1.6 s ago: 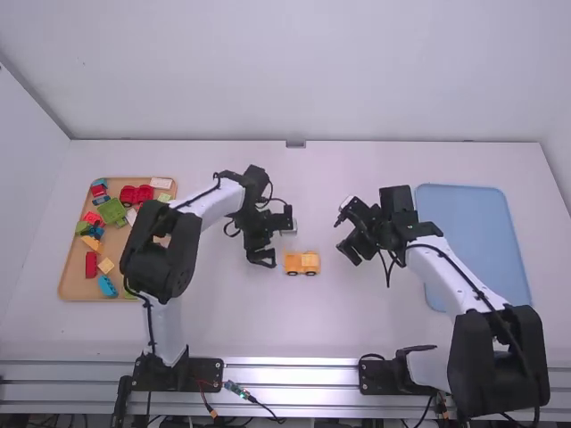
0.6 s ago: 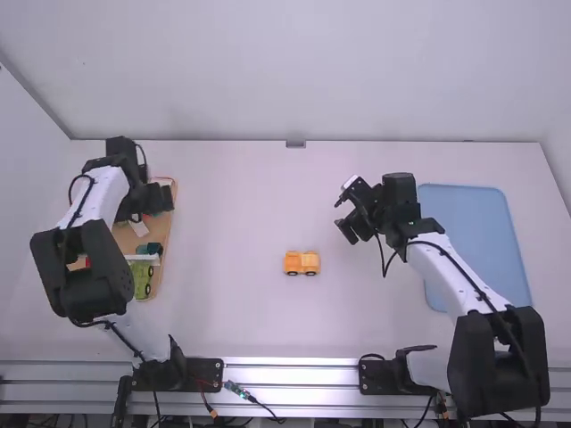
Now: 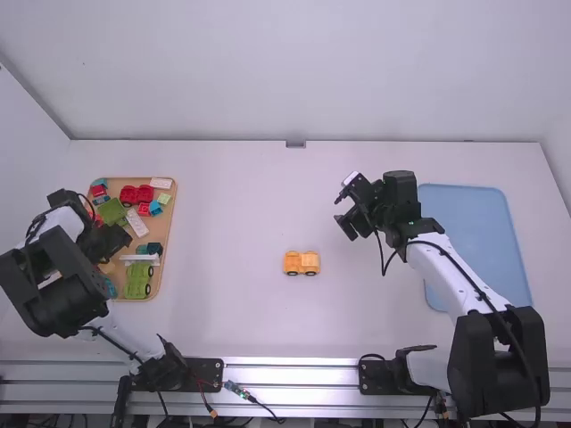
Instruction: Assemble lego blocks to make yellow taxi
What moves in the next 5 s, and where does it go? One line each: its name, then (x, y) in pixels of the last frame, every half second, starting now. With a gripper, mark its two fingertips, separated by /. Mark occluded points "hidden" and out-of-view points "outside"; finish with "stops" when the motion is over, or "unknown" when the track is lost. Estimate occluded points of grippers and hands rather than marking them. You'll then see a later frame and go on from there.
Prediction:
robot's left gripper: (95, 272)/(125, 247) (103, 271)/(120, 255) (102, 274)/(121, 256) (108, 266)/(113, 261) (109, 269)/(114, 263) (135, 236)/(141, 230) (198, 228)/(205, 224) (229, 243)/(236, 240) (254, 257)/(259, 253) (240, 266)/(245, 260) (233, 260)/(238, 254)

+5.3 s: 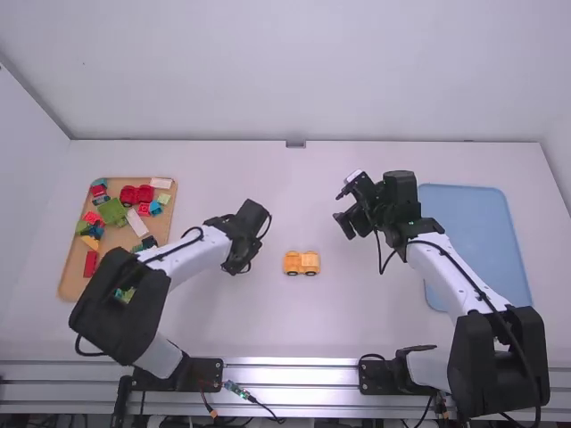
robot's left gripper: (239, 258)/(244, 253) (241, 268)/(244, 261) (242, 269)/(244, 262) (244, 267)/(245, 260) (246, 267)/(247, 260) (244, 283)/(250, 251) (233, 262)/(251, 230) (210, 223)/(247, 231) (235, 213)/(243, 249) (248, 233)/(242, 270) (253, 244)/(245, 280)
robot's right gripper: (335, 215)/(363, 191) (335, 215)/(363, 191) (335, 215)/(363, 191) (335, 215)/(363, 192) (335, 215)/(363, 192) (335, 215)/(363, 192) (335, 215)/(363, 192) (335, 215)/(363, 192) (330, 215)/(356, 190) (316, 237)/(328, 201) (307, 266)/(311, 230)

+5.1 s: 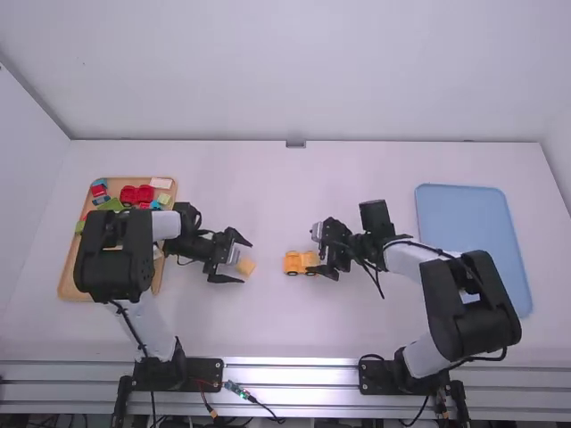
small yellow square brick: (245, 266) (245, 266) (245, 266) (246, 266) (246, 266) (246, 265) (248, 264) (257, 259) (267, 257) (278, 257) (282, 261)
robot's left gripper: (252, 247)/(244, 280) (250, 254)/(242, 284) (249, 259)/(243, 280) (253, 256)/(247, 277) (253, 261)/(247, 282) (251, 256)/(246, 276) (251, 260)/(249, 269) (255, 256)/(254, 265) (275, 257)/(274, 265) (279, 252)/(278, 261) (283, 257)/(283, 265)
robot's right gripper: (307, 267)/(311, 232) (307, 267)/(311, 232) (307, 267)/(311, 232) (307, 267)/(310, 232) (307, 267)/(310, 232) (307, 267)/(310, 232) (307, 267)/(311, 232) (309, 267)/(314, 232) (314, 277)/(316, 240) (304, 278)/(306, 244) (302, 279)/(304, 245)

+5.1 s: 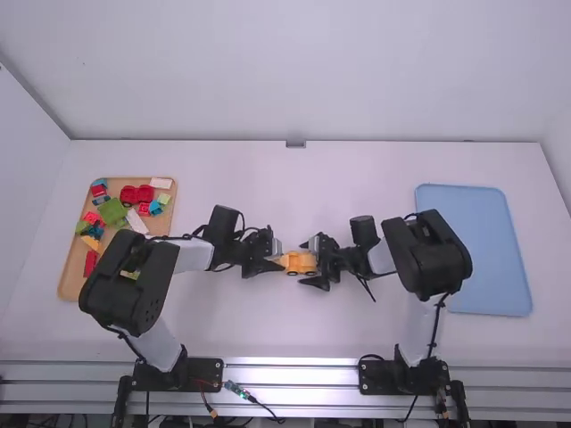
robot's left gripper: (283, 257)/(283, 266) (292, 260)/(292, 269) (293, 257)/(293, 266) (295, 257)/(295, 266) (295, 256)/(295, 265) (296, 248)/(296, 273) (290, 251)/(290, 251) (294, 256)/(294, 256) (295, 263)/(295, 263) (299, 261)/(299, 261) (273, 221)/(278, 238)

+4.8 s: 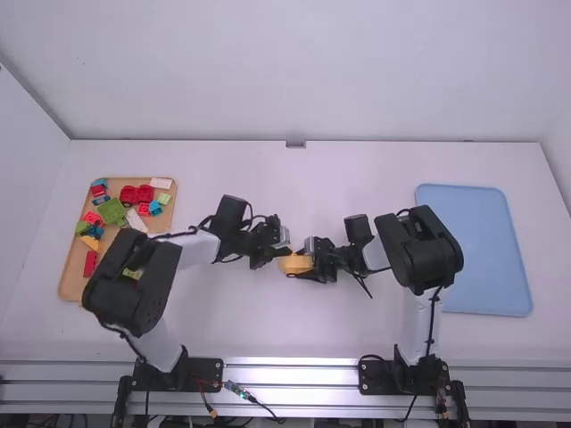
robot's left gripper: (290, 252)/(290, 252) (245, 201)/(260, 231) (207, 188)/(232, 206) (157, 174)/(193, 176) (92, 198)/(127, 180) (76, 229)/(106, 206) (90, 237)/(110, 220) (80, 243)/(99, 227) (88, 248)/(104, 235) (87, 254)/(105, 239) (92, 253)/(104, 240)
robot's right gripper: (297, 273)/(297, 255) (297, 280)/(298, 248) (306, 279)/(309, 248) (324, 274)/(334, 243) (330, 253)/(348, 222) (329, 246)/(348, 214) (326, 247)/(343, 213) (326, 247)/(343, 214) stops

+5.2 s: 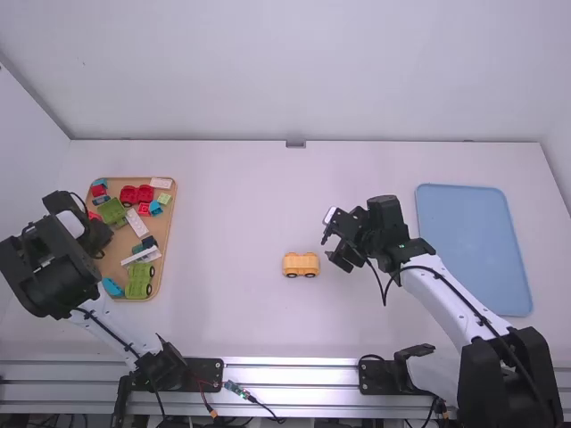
yellow sloped brick: hidden hidden hidden hidden hidden hidden (186, 180) (241, 192) (273, 201) (285, 203) (289, 203)
robot's left gripper: (94, 250)/(102, 243) (90, 253)/(105, 239) (87, 251)/(98, 238) (92, 246)/(97, 241) (97, 246)/(99, 243) (85, 219)/(88, 215) (161, 185)/(166, 183) (242, 197)/(246, 198) (271, 208)/(275, 211) (281, 209)/(285, 211) (286, 211)/(290, 213)
robot's right gripper: (327, 251)/(344, 218) (327, 251)/(344, 218) (327, 252)/(344, 219) (327, 252)/(344, 219) (320, 246)/(338, 213) (308, 233)/(330, 202) (298, 227)/(317, 198) (290, 214)/(301, 188) (288, 211)/(297, 192) (281, 209)/(291, 193) (283, 204)/(289, 194)

